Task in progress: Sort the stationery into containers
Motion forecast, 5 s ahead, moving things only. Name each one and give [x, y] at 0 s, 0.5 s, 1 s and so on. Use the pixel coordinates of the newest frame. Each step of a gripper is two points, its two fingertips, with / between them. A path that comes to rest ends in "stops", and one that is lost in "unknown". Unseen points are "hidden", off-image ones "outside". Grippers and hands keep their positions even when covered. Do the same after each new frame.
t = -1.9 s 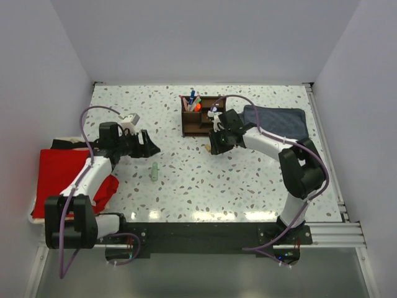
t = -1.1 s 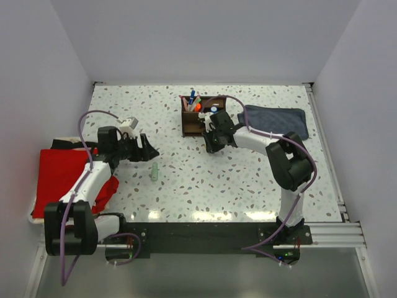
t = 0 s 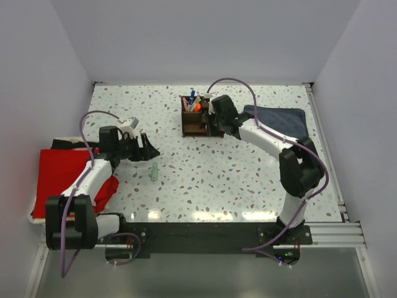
robot's left gripper: [147, 153]/[159, 153] [147, 153]/[159, 153] [147, 153]/[159, 153] [147, 153]/[159, 153] [148, 153]/[159, 153] [148, 153]/[160, 153] [148, 153]/[160, 152] [148, 152]/[160, 152] [148, 152]/[159, 151] [147, 152]/[159, 152] [140, 158]/[154, 156]
robot's right gripper: [208, 131]/[210, 131] [211, 131]/[214, 130] [210, 130]/[212, 129] [211, 127]/[213, 127] [211, 127]/[215, 126] [210, 127]/[215, 126] [215, 130]/[215, 130] [218, 130]/[218, 130] [218, 128]/[218, 128] [216, 128]/[216, 128] [213, 146]/[224, 141]

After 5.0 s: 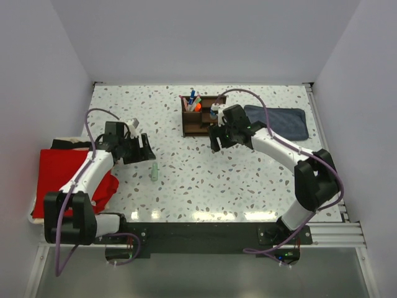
pale green highlighter: [154, 172] hidden hidden hidden [179, 160] [194, 147] [203, 135] [203, 133] [200, 134] [202, 135] [205, 133]
robot's left gripper: [140, 160]/[154, 157] [145, 178]/[156, 176] [151, 178]/[159, 178] [155, 177]/[156, 177] [176, 165]/[177, 165] [196, 153]/[197, 153] [201, 141]/[202, 141] [199, 132]/[200, 132] [196, 141]/[198, 141] [199, 144]/[200, 143] [202, 140]/[203, 140]
robot's right gripper: [212, 147]/[226, 141] [219, 142]/[238, 134] [225, 142]/[244, 134] [226, 142]/[245, 134] [231, 140]/[251, 134] [240, 142]/[260, 139] stops

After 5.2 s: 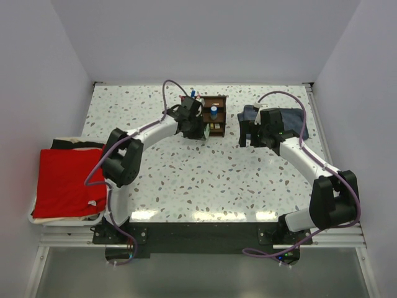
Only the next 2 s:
robot's left gripper: [203, 139]/[205, 139] [205, 132]/[206, 132] [207, 129]/[208, 129] [209, 126]/[210, 126] [208, 126]/[214, 126]

